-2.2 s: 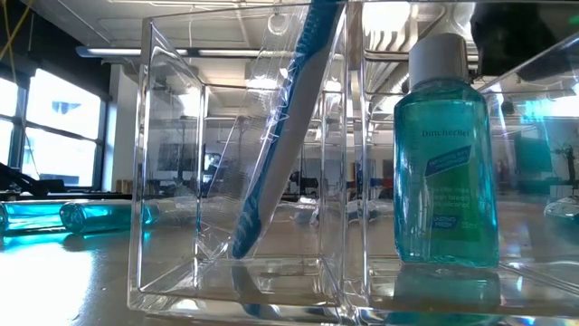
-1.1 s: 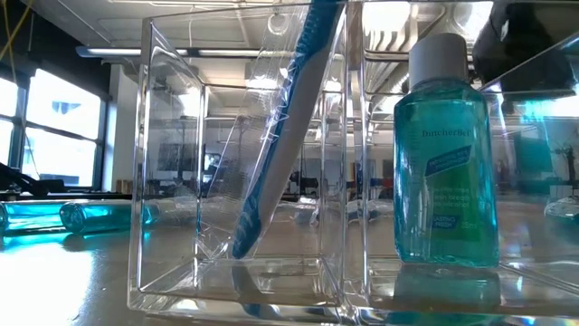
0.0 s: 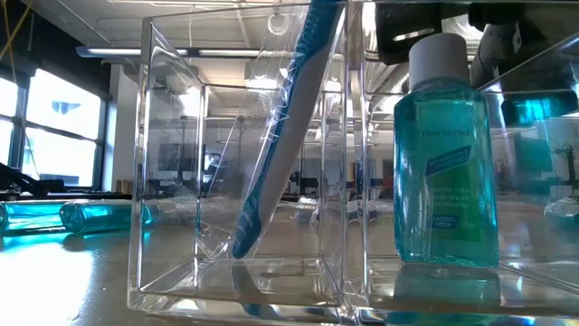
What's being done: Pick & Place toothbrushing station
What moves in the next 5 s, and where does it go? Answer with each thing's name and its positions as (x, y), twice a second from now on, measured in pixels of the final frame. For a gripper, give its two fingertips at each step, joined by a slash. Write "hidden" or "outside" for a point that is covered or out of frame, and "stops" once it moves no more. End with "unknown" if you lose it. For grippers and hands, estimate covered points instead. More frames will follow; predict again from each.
teal mouthwash bottle: (42, 216) (42, 216) (42, 216) (42, 216) (42, 216) (42, 216) (42, 216) (39, 216) (42, 214) (85, 154) hidden
left gripper: outside outside outside outside outside outside (67, 181)/(46, 173) (61, 225)/(38, 217) (58, 232)/(41, 224) (90, 170)/(75, 164) outside

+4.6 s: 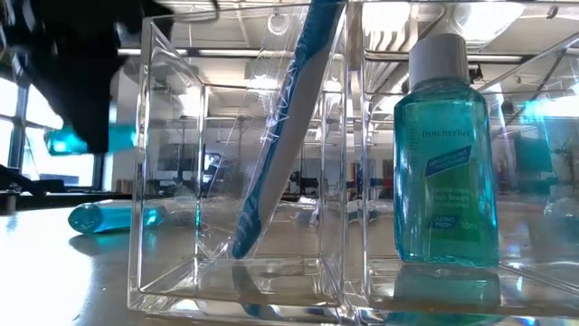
wrapped blue and white toothbrush: (288, 122) (288, 122) (288, 122) (288, 122) (288, 122) (288, 122) (288, 122) (288, 122) (288, 122) (288, 122) (301, 122)

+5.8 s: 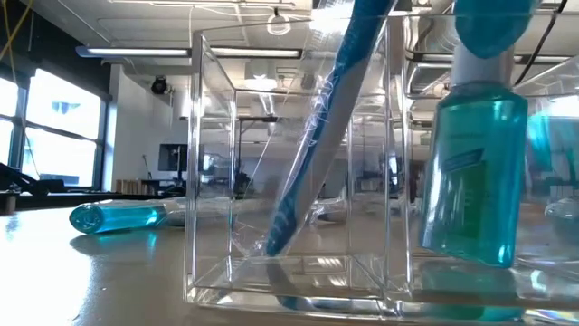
teal mouthwash bottle: (476, 160) (471, 156) (465, 156) stops
teal mouthwash bottle: (494, 18) (528, 52) (511, 89) (458, 154) stops
right gripper: outside outside outside outside outside outside outside (483, 163)/(538, 164) (481, 207)/(540, 209) (485, 216)/(543, 218) (492, 220)/(543, 223)

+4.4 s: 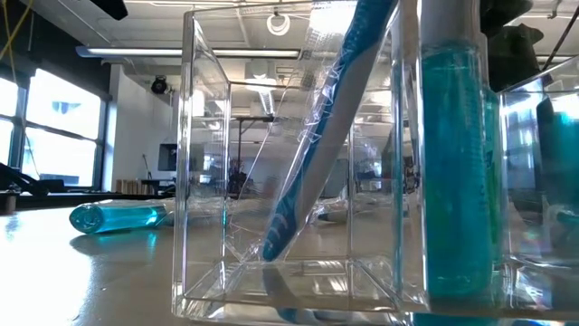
teal mouthwash bottle: (463, 158) (463, 158) (463, 158) (463, 158) (463, 158) (463, 158) (463, 158) (463, 158) (463, 158) (463, 158) (476, 158)
teal mouthwash bottle: hidden hidden hidden hidden (496, 92) hidden hidden hidden hidden (543, 20) (529, 41)
right gripper: (484, 216)/(543, 217) (491, 219)/(543, 222) (498, 223)/(543, 226) (502, 222)/(538, 225) (481, 98)/(512, 98) outside outside outside outside outside outside

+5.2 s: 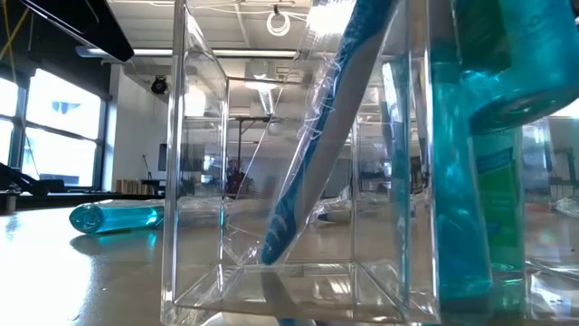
teal mouthwash bottle: (519, 54) (541, 149) (536, 156) stops
wrapped blue and white toothbrush: (174, 206) (174, 206) (174, 206) (174, 206) (174, 206) (174, 206) (174, 206) (174, 206) (171, 201) (157, 178) hidden
left gripper: outside outside outside outside outside (166, 150)/(185, 150) (164, 182)/(185, 182) (170, 189)/(187, 189) (168, 205)/(180, 205) (168, 180)/(178, 180) outside

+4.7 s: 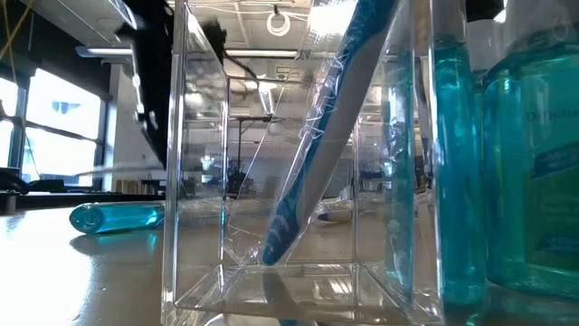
wrapped blue and white toothbrush: (152, 169) hidden hidden hidden (275, 59) (279, 93) (283, 127) (285, 140) stops
left gripper: (168, 170)/(176, 170) outside outside outside outside outside (204, 40)/(188, 34) (202, 31)/(186, 27) (197, 17)/(184, 14) outside (175, 129)/(192, 125)

